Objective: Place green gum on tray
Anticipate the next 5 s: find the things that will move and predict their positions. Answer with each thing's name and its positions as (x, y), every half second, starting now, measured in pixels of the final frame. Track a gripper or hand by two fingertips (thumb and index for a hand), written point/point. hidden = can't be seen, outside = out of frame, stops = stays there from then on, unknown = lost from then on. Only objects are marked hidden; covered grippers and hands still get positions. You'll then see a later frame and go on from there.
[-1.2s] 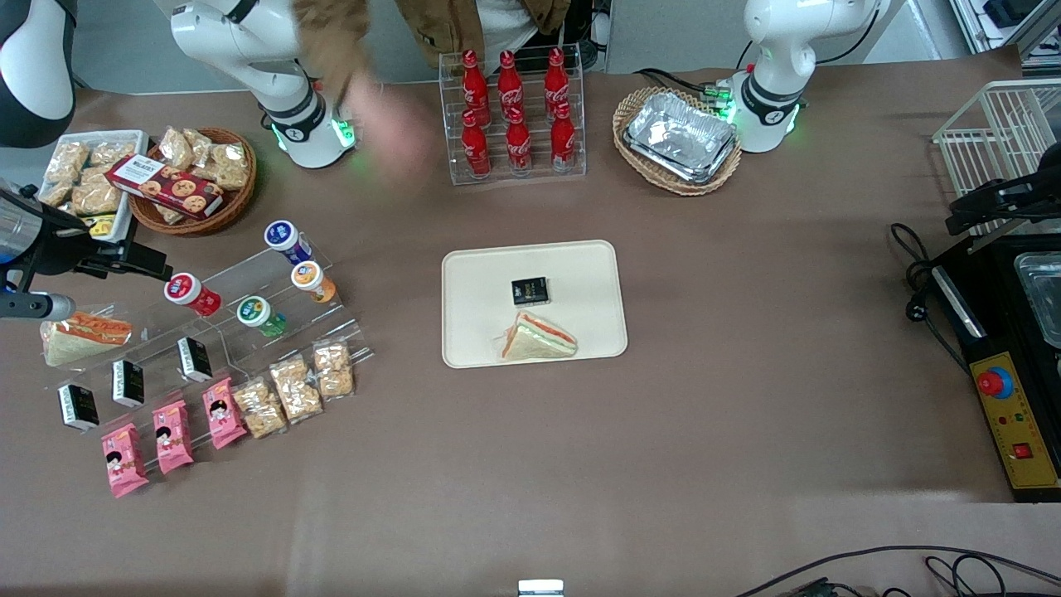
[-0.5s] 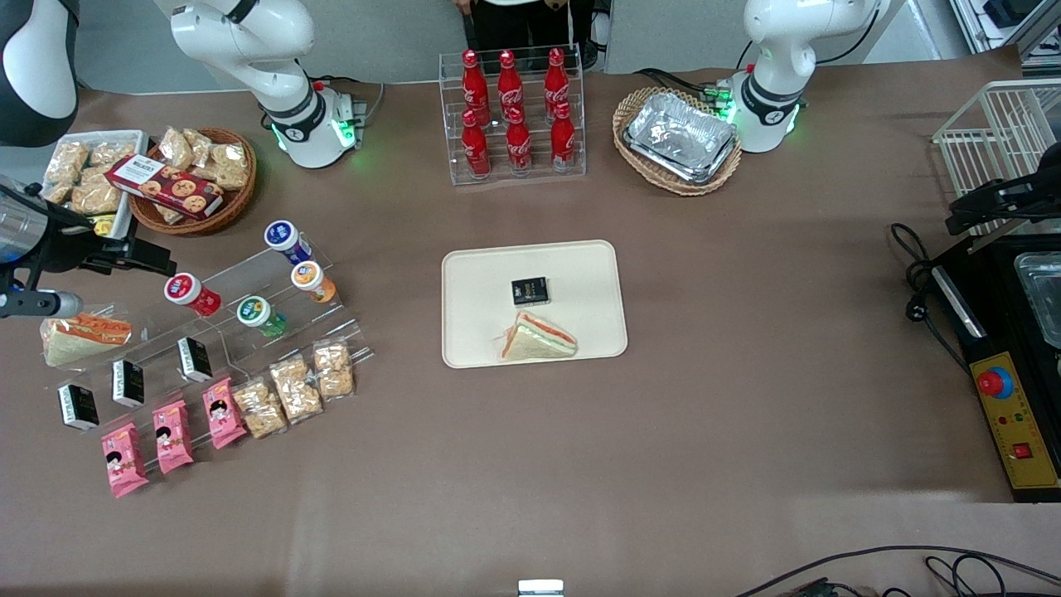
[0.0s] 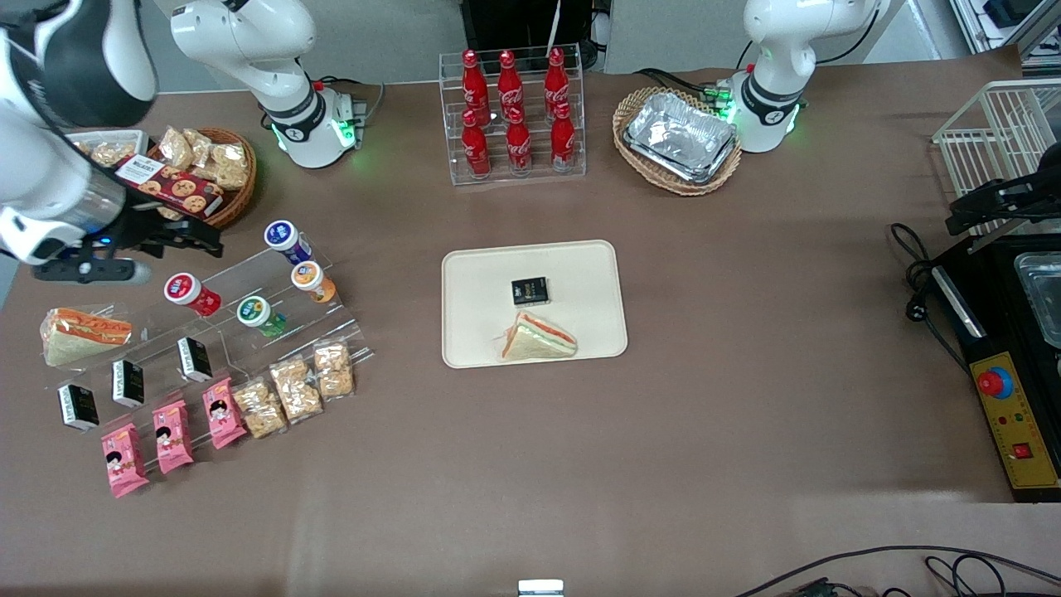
green gum bottle with white lid: (260, 315) (260, 315) (260, 315) (260, 315) (260, 315) (254, 315) (227, 298) (213, 273) (329, 254) (425, 267) (456, 278)
hand on the left: outside outside (461, 14)/(463, 24) (464, 23)/(463, 34) (453, 18)/(450, 28) (419, 13)/(415, 24) outside outside outside outside outside
gripper: (166, 253)/(220, 252) (203, 284)/(251, 278) (220, 313)/(267, 307) (230, 317)/(274, 311) (245, 318)/(273, 314) (240, 319)/(268, 314) (196, 300)/(228, 293) (170, 269)/(204, 263) (308, 241)/(343, 240) (417, 259)/(447, 261) (464, 273)/(490, 275)

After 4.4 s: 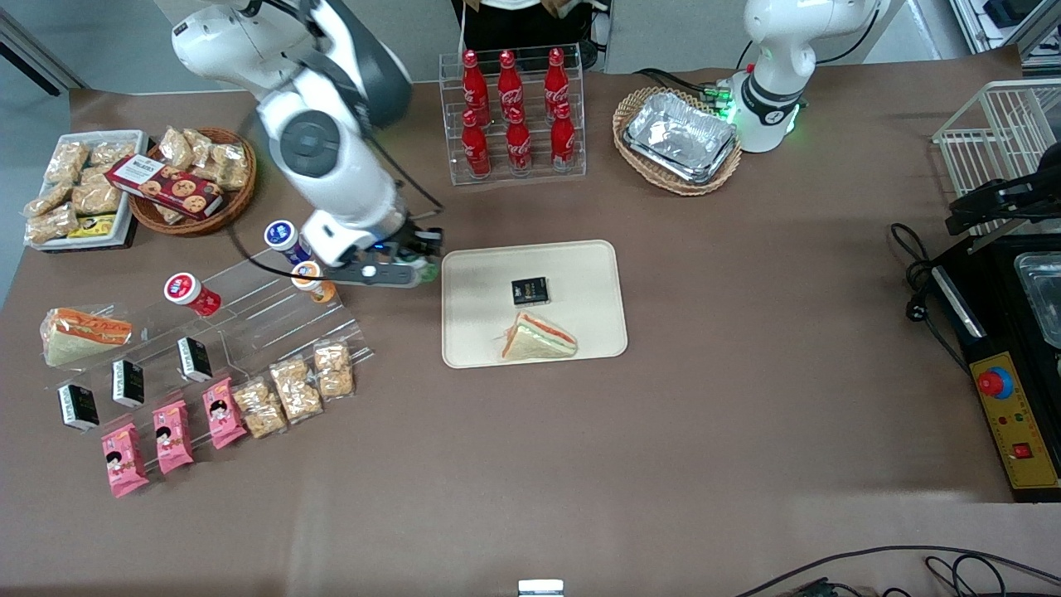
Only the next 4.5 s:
green gum bottle with white lid: (419, 265) (450, 276) (479, 287) stops
hand on the left: outside outside outside outside outside (426, 5)/(420, 13) (469, 21)/(464, 35) (464, 6)/(461, 12) (466, 11)/(461, 19) (467, 15)/(461, 25)
hand on the right: outside outside outside outside outside (586, 5)/(591, 14) (559, 9)/(566, 22) (555, 6)/(548, 17) (566, 10)/(563, 21) (576, 14)/(578, 26)
gripper: (403, 256)/(433, 258) (459, 270)/(486, 272) (465, 284)/(491, 286) (466, 285)/(491, 288) (457, 284)/(497, 289) (455, 288)/(496, 293) (402, 298)/(447, 302) (263, 282)/(314, 279) (131, 277)/(185, 270) (89, 275)/(149, 268)

